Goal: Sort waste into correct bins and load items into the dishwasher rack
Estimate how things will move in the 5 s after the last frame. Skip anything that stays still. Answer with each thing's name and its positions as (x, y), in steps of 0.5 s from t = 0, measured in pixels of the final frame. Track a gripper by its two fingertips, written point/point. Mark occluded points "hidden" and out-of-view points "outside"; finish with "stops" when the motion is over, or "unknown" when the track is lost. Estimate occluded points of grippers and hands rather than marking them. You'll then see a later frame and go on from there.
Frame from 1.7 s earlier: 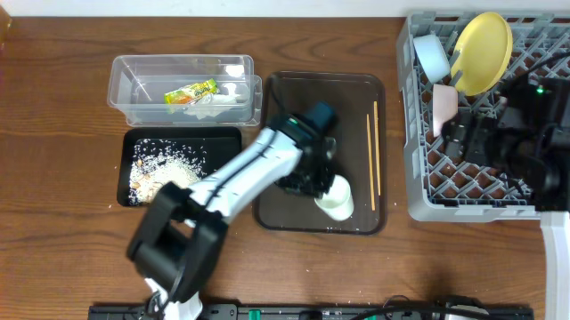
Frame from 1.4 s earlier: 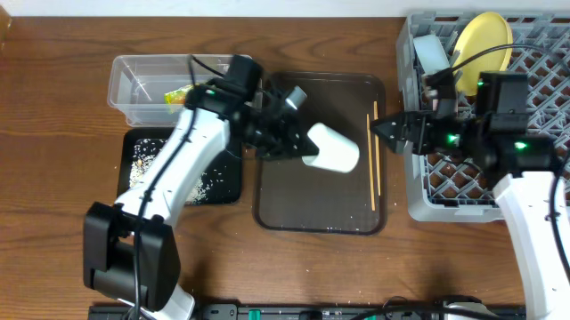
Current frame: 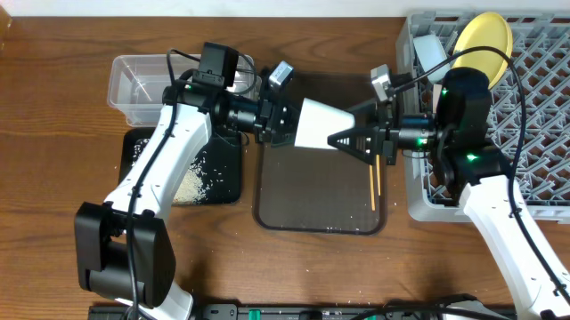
white cup: (324, 125) (430, 119) (489, 158) (483, 177) (452, 179) (451, 182) (449, 185) stops
wooden chopstick: (370, 162) (370, 162) (370, 162) (370, 162) (370, 162) (370, 162) (370, 162) (370, 162) (367, 162) (363, 162) (402, 147)
robot's left gripper: (315, 134)/(319, 124) (281, 113)/(292, 102) (272, 136)/(298, 132) (264, 140)/(293, 141) (263, 140)/(291, 141) (250, 134)/(280, 135) (191, 113)/(230, 108) (192, 120)/(233, 112) stops
robot's right gripper: (333, 136)/(335, 120) (434, 126)/(447, 131) (487, 165)/(514, 178) (475, 172)/(502, 183) (444, 172)/(469, 180) (437, 155)/(476, 167) (365, 107)/(396, 105) (351, 145)/(371, 144) (357, 160)/(374, 160) (362, 161)/(362, 161) (383, 129)/(383, 129)

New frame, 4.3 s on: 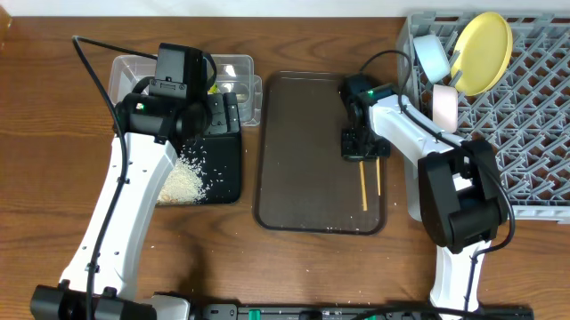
wooden chopstick: (362, 163) (365, 160) (450, 134) (492, 142) (473, 156) hidden (472, 157) stops
wooden chopstick: (377, 148) (377, 148) (377, 148) (377, 148) (377, 148) (377, 148) (377, 148) (374, 150) (366, 153) (421, 148) (493, 142)
robot's right gripper: (361, 160)/(363, 160) (366, 154)/(366, 154) (472, 107)/(472, 107) (478, 119)/(508, 115) (400, 77)/(438, 72) (362, 117)/(383, 117) (365, 125)/(384, 125) (363, 135)/(381, 136) (367, 143)/(367, 143) (404, 98)/(404, 98) (498, 119)/(498, 119)

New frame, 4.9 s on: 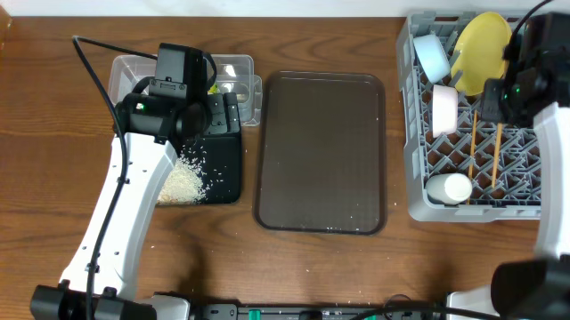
wooden chopstick: (498, 140) (473, 151) (465, 156) stops
robot's left gripper: (191, 120)/(233, 112) (191, 120)/(233, 112) (191, 120)/(233, 112) (191, 120)/(233, 112) (191, 120)/(233, 112) (191, 120)/(233, 112) (191, 120)/(233, 112) (191, 120)/(233, 112) (179, 103)/(223, 99) (161, 171)/(204, 168) (163, 185)/(204, 182)
robot's right gripper: (501, 111)/(501, 111) (474, 130)/(515, 131) (487, 99)/(550, 102) (513, 136)/outside (464, 149)/(520, 158) (424, 180)/(470, 182) stops

